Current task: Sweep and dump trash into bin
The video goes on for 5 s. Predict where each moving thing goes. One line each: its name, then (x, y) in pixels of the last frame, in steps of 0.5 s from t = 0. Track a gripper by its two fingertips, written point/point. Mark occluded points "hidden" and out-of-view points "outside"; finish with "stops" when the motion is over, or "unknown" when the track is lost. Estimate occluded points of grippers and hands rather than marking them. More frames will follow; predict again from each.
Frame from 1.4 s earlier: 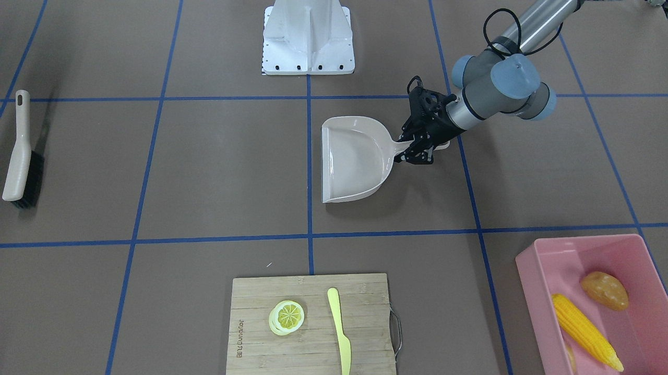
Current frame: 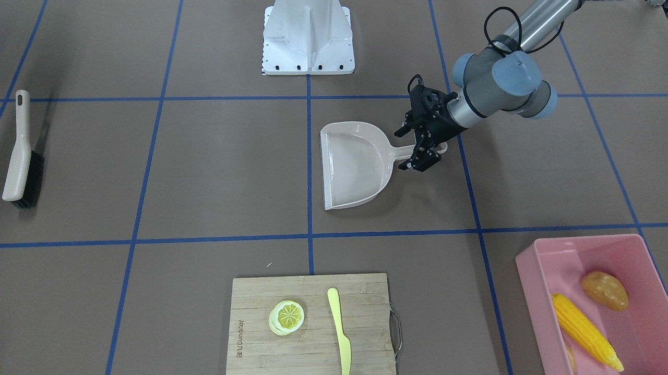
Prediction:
robot's left gripper: (400, 168)/(396, 138) (413, 156)/(407, 126) (449, 180)/(432, 149) (507, 202)/(474, 174) (567, 198)/(524, 173) (645, 166)/(602, 144) outside outside outside outside outside

